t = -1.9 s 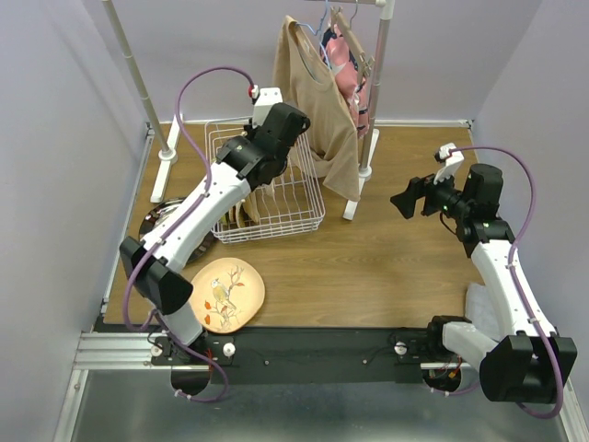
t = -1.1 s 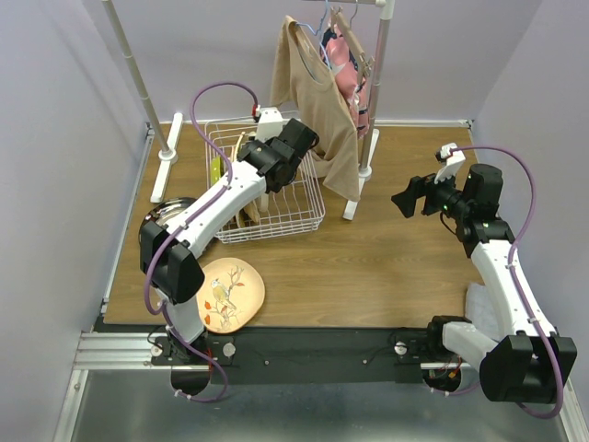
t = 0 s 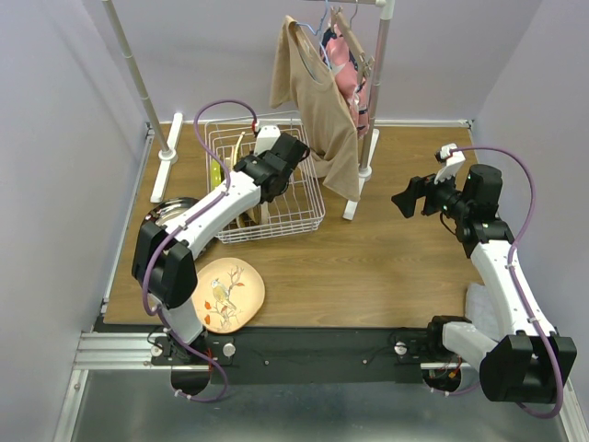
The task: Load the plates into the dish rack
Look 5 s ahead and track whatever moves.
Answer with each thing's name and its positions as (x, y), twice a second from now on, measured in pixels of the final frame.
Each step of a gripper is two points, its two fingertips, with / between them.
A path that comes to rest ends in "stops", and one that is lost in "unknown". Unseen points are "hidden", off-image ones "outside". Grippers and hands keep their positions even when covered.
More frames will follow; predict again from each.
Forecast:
peach plate with bird design: (225, 295) (225, 295) (225, 295) (225, 295) (225, 295) (225, 295) (225, 295) (225, 295) (222, 291) (226, 286) (259, 283)
robot's left gripper: (257, 183)/(260, 183) (250, 172)/(265, 171) (247, 163)/(264, 161) (229, 149)/(255, 146) (219, 164)/(248, 165) (207, 177)/(236, 177) (199, 181)/(228, 179) (190, 187)/(218, 183) (187, 191)/(215, 188) (185, 194)/(214, 191) (199, 189)/(226, 186)
robot's right gripper: (393, 197)/(419, 187) (393, 197)/(419, 188) (393, 197)/(419, 188) (384, 212)/(403, 194) (386, 247)/(392, 218) (367, 278)/(357, 246) (305, 303)/(287, 273) (265, 312)/(252, 288) (251, 309)/(248, 303) (246, 304)/(246, 304) (279, 305)/(279, 305)

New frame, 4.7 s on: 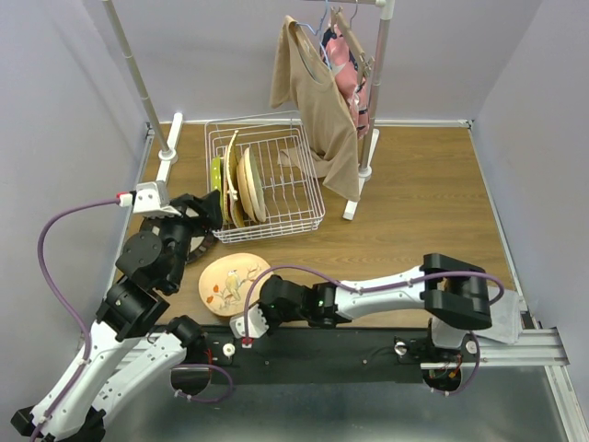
peach plate with bird design: (236, 285) (280, 282) (318, 275) (329, 263) (321, 254) (315, 249) (316, 242) (303, 218) (283, 193) (277, 164) (275, 158)
robot's left gripper: (190, 194)/(218, 190) (215, 189)/(240, 188) (264, 228)/(281, 226) (281, 275)/(293, 265) (289, 280)/(299, 268) (296, 269)/(296, 269) (296, 263)/(296, 263) (281, 236)/(281, 236) (261, 212)/(262, 212) (256, 181)/(257, 181) (254, 175)/(255, 175)
robot's right gripper: (256, 303)/(256, 303) (301, 306)/(301, 306) (340, 294)/(340, 294) (350, 286)/(350, 286) (339, 277)/(339, 277) (332, 274)/(332, 274) (332, 281)/(329, 261) (336, 258)/(344, 220) (365, 229)/(391, 199) (377, 212)/(413, 201) (393, 184)/(428, 183)

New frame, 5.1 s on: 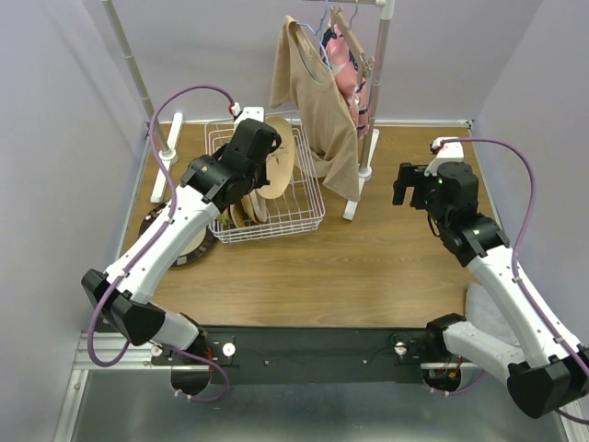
peach plate with bird design: (274, 157) (270, 160) (267, 164) (267, 164) (268, 164) (269, 165) (269, 168) stops
robot's left gripper: (254, 172)/(254, 172) (245, 175)/(245, 175) (250, 177)/(251, 177) (254, 176)/(255, 176) (255, 176)/(255, 176) (257, 177)/(257, 177) (261, 183)/(262, 183) (258, 181)/(259, 181) (257, 180)/(257, 180) (255, 184)/(255, 184) (257, 186)/(257, 186)
robot's right gripper: (396, 183)/(431, 182) (387, 207)/(416, 206) (390, 204)/(420, 200) (391, 204)/(421, 199) (392, 204)/(422, 199) (393, 203)/(423, 199) stops

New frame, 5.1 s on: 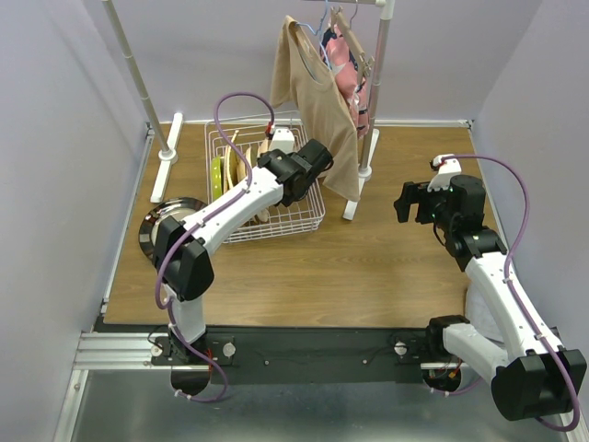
robot's left gripper: (257, 186)/(258, 186) (262, 187)/(262, 187) (263, 188)/(264, 188) (265, 190)/(266, 190) (266, 193)/(270, 193) (264, 193)/(274, 194) (260, 182)/(277, 182) (246, 157)/(277, 154) (185, 162)/(212, 153) (160, 199)/(180, 185) (179, 238)/(192, 220)
robot's right gripper: (396, 202)/(427, 198) (396, 202)/(427, 198) (396, 202)/(427, 198) (396, 202)/(427, 198) (396, 202)/(427, 198) (396, 202)/(427, 198) (396, 202)/(427, 198) (396, 205)/(426, 199) (394, 207)/(424, 200) (389, 212)/(417, 202) (383, 218)/(409, 204)

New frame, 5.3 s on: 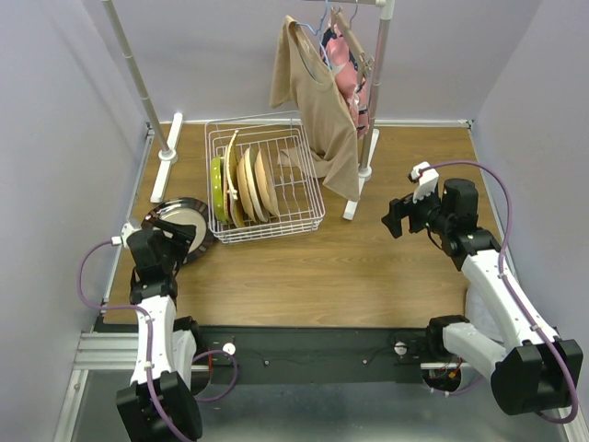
robot's left gripper: (183, 245)/(193, 226) (184, 254)/(192, 233) (183, 259)/(188, 238) (182, 260)/(187, 239) (179, 262)/(183, 240) (179, 265)/(184, 244) (183, 267)/(186, 246) (180, 263)/(181, 251) (177, 262)/(178, 257) (177, 260)/(178, 251) (174, 253)/(174, 251)

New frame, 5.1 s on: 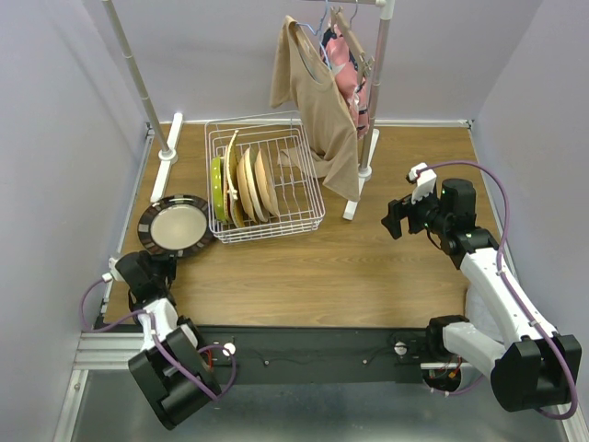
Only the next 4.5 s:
cream plate with dark striped rim: (178, 227) (176, 224) (174, 223) (172, 224) (171, 219) (171, 212) (167, 199) (162, 184) (159, 170) (163, 163)
robot's left gripper: (174, 253)/(174, 251) (171, 248)/(171, 247) (165, 244)/(165, 243) (161, 245)/(161, 244) (157, 238)/(157, 238) (159, 232)/(159, 232) (147, 216)/(147, 215) (141, 204)/(141, 203) (143, 190)/(143, 190) (150, 179)/(150, 179)
robot's right gripper: (383, 220)/(408, 205) (383, 220)/(408, 205) (382, 220)/(408, 205) (380, 222)/(404, 206) (375, 228)/(396, 211) (370, 236)/(388, 216) (369, 238)/(385, 219) stops

